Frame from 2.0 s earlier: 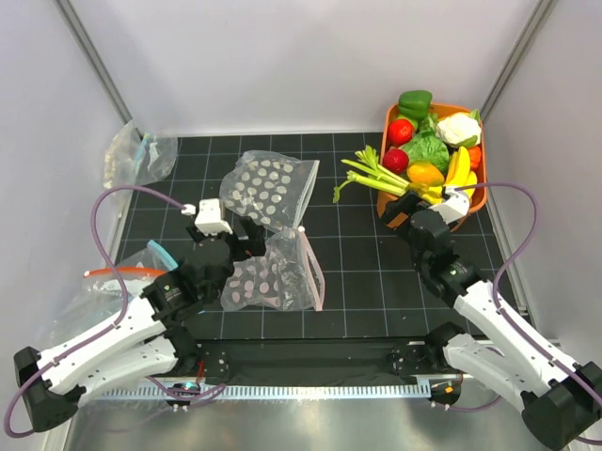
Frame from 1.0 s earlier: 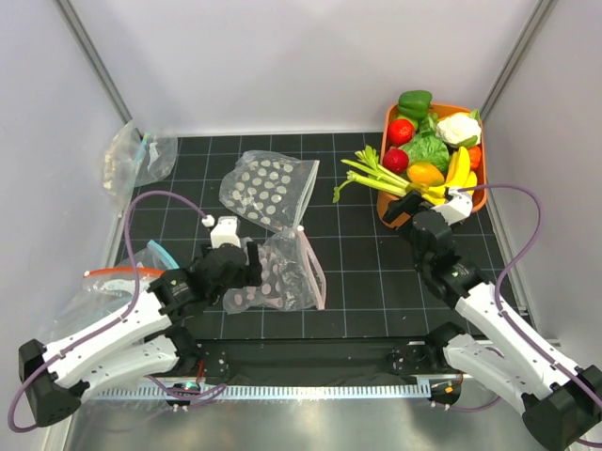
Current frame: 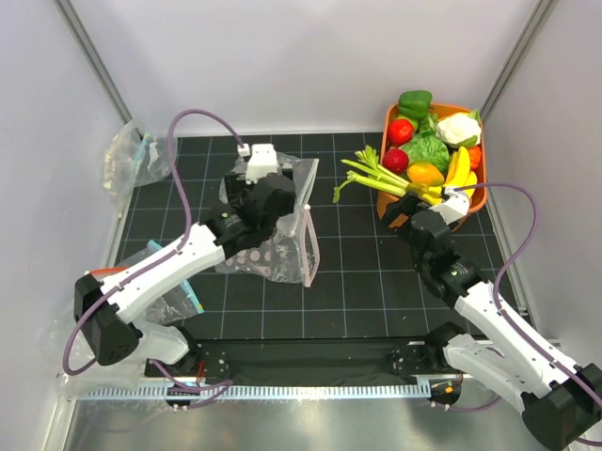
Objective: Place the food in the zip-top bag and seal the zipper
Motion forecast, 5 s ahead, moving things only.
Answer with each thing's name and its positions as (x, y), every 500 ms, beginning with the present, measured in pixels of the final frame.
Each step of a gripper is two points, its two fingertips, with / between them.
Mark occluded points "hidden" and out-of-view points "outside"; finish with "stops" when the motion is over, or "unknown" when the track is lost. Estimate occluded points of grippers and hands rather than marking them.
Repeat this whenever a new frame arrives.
yellow banana bunch: (454, 183) (454, 183) (454, 183) (454, 183) (454, 183) (454, 183) (454, 183) (455, 183) (456, 181) (458, 171) (463, 158)
robot's left gripper: (245, 194)/(281, 192) (302, 225)/(332, 240) (296, 227)/(319, 239) (298, 235)/(298, 235) (289, 227)/(289, 227) (275, 221)/(275, 221) stops
robot's right gripper: (390, 205)/(419, 221) (399, 203)/(427, 220) (408, 205)/(435, 223) (407, 205)/(434, 223) (394, 206)/(425, 217) (400, 198)/(433, 209) (419, 183)/(446, 209) (406, 184)/(426, 213) (420, 183)/(430, 216) (434, 187)/(439, 210) (450, 188)/(451, 196)

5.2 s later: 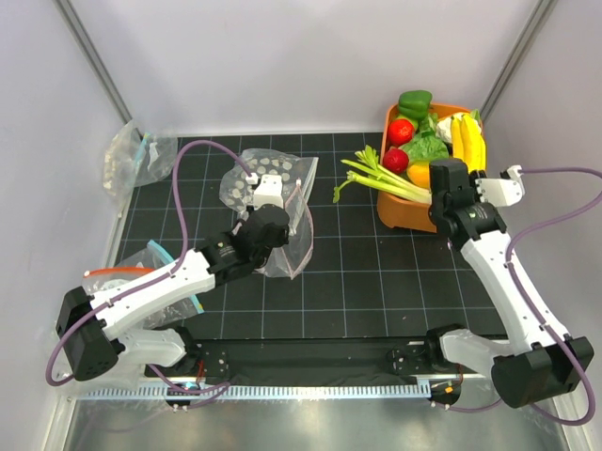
clear dotted bag with pink zipper: (277, 235) (274, 235) (271, 234) (265, 234) (258, 234) (257, 237) (260, 240) (271, 245) (287, 250) (290, 249) (280, 240)
clear bag with white dots: (268, 186) (268, 186) (268, 186) (268, 186) (268, 186) (268, 186) (268, 186) (268, 186) (268, 186) (267, 182) (263, 174)
yellow banana bunch: (467, 150) (410, 158) (357, 178) (325, 199) (314, 211) (304, 219) (287, 231) (274, 251) (281, 252) (292, 256) (283, 249)
robot's left gripper: (279, 219)/(279, 219) (278, 219)/(278, 219) (277, 219)/(277, 219) (265, 216)/(265, 216) (261, 214)/(261, 214) (270, 219)/(270, 219) (276, 223)/(276, 223) (290, 225)/(290, 225) (313, 236)/(313, 236) (298, 229)/(298, 229) (278, 218)/(278, 218)
robot's right gripper: (452, 184)/(455, 191) (421, 189)/(428, 194) (379, 197)/(385, 197) (343, 219)/(349, 216) (340, 224)/(347, 221) (337, 225)/(344, 222) (320, 237)/(326, 232) (308, 250)/(313, 243) (313, 244)/(319, 238) (310, 241)/(327, 226) (315, 227)/(336, 217)

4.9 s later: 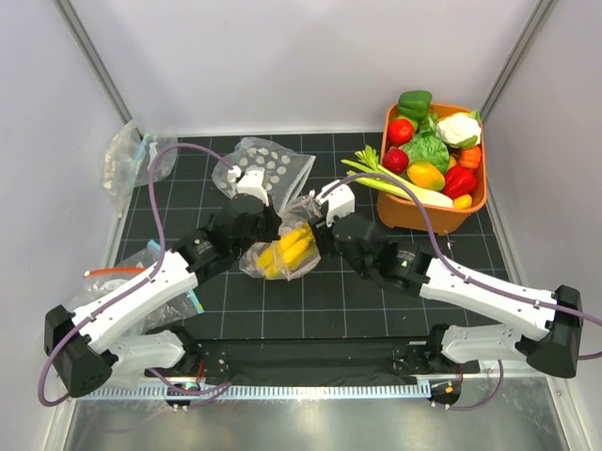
clear dotted bag with pink zipper: (281, 240) (282, 242) (296, 248) (294, 248) (293, 249) (293, 249) (293, 249) (293, 241) (289, 241) (293, 244) (297, 245)
yellow banana bunch: (285, 251) (280, 248) (291, 256) (294, 257) (294, 258) (294, 258) (293, 258) (288, 247) stops
robot's left gripper: (280, 219)/(280, 219) (280, 221)/(283, 221) (287, 227)/(308, 233) (296, 219)/(304, 221) (301, 214)/(309, 217) (294, 218)/(304, 221) (298, 226)/(301, 227) (302, 202)/(302, 202) (272, 205)/(272, 205) (276, 211)/(289, 215) (290, 222)/(312, 229)
robot's right gripper: (315, 230)/(335, 219) (317, 235)/(318, 235) (328, 227)/(329, 227) (321, 229)/(321, 229) (320, 229)/(320, 229) (320, 229)/(320, 229) (320, 229)/(321, 229) (322, 226)/(322, 226) (311, 228)/(311, 228) (322, 227)/(322, 227) (328, 228)/(328, 228)

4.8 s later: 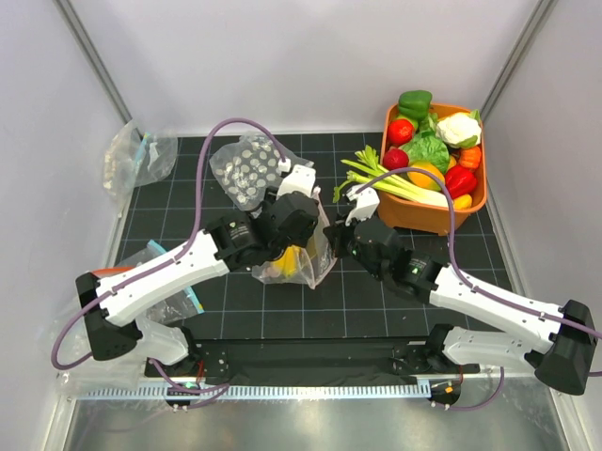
clear dotted bag with pink zipper: (296, 245) (297, 244) (284, 236) stops
yellow banana bunch: (288, 250) (289, 248) (283, 243) (279, 240) stops
orange-green mango: (425, 175) (425, 175) (425, 175) (425, 175) (425, 175) (425, 175) (425, 175) (425, 175) (428, 174) (436, 172) (438, 176)
robot's left gripper: (281, 218)/(303, 225) (298, 228)/(315, 234) (263, 210)/(263, 210) (277, 210)/(277, 210) (278, 214)/(278, 214) stops
robot's right gripper: (326, 229)/(327, 228) (333, 225)/(334, 225) (321, 226)/(339, 223) (316, 232)/(336, 228) (331, 217)/(353, 217) (376, 189)/(409, 200) (421, 162)/(442, 189) (427, 158)/(435, 189) (432, 163)/(435, 184) (451, 159)/(455, 180) (452, 163)/(459, 183)

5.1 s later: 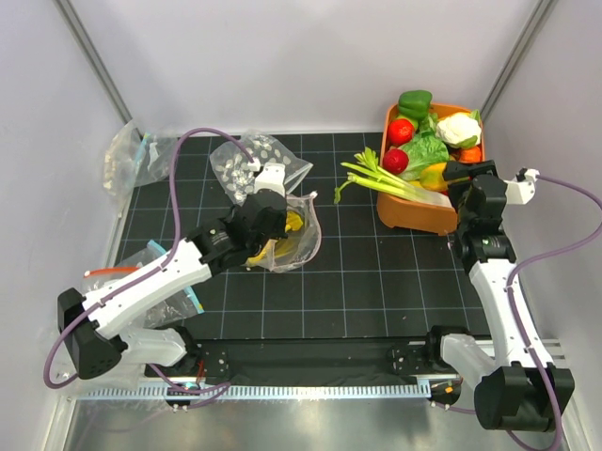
yellow banana bunch: (277, 239) (277, 239) (277, 239) (277, 239) (277, 239) (277, 239) (277, 239) (276, 240) (274, 241) (269, 252) (268, 253)
orange-green mango: (438, 177) (437, 179) (436, 178) (434, 177) (433, 177) (433, 174) (392, 185) (331, 214) (296, 242) (285, 239) (281, 250)
robot's right gripper: (452, 164)/(459, 183) (450, 166)/(458, 185) (445, 162)/(461, 189) (446, 159)/(467, 186) (441, 163)/(459, 192) (436, 166)/(447, 186) (403, 160)/(421, 171) (310, 226)/(326, 213) (289, 247)/(303, 228) (282, 243)/(306, 221) (321, 210)/(350, 198)

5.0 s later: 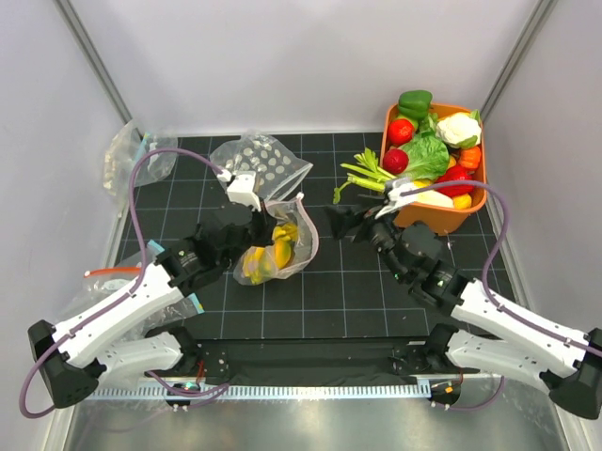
dark red pomegranate: (395, 161) (395, 161) (395, 161) (395, 161) (394, 162) (381, 174) (362, 190) (343, 206) (318, 226) (303, 237) (300, 240)
robot's left gripper: (275, 219)/(275, 219) (277, 219)/(277, 219) (276, 218)/(276, 218) (277, 218)/(277, 218) (277, 218)/(277, 218) (278, 219)/(278, 219) (281, 220)/(281, 220) (285, 222)/(285, 222) (291, 224)/(291, 224) (286, 220)/(286, 220) (285, 220)/(285, 220)
robot's right gripper: (327, 205)/(357, 195) (390, 165)/(421, 181) (422, 139)/(439, 168) (413, 142)/(432, 169) (392, 145)/(416, 167) (395, 154)/(411, 169) (413, 157)/(429, 174) (346, 197)/(362, 196) (308, 229)/(321, 213) (289, 239)/(303, 222) (288, 238)/(310, 218)

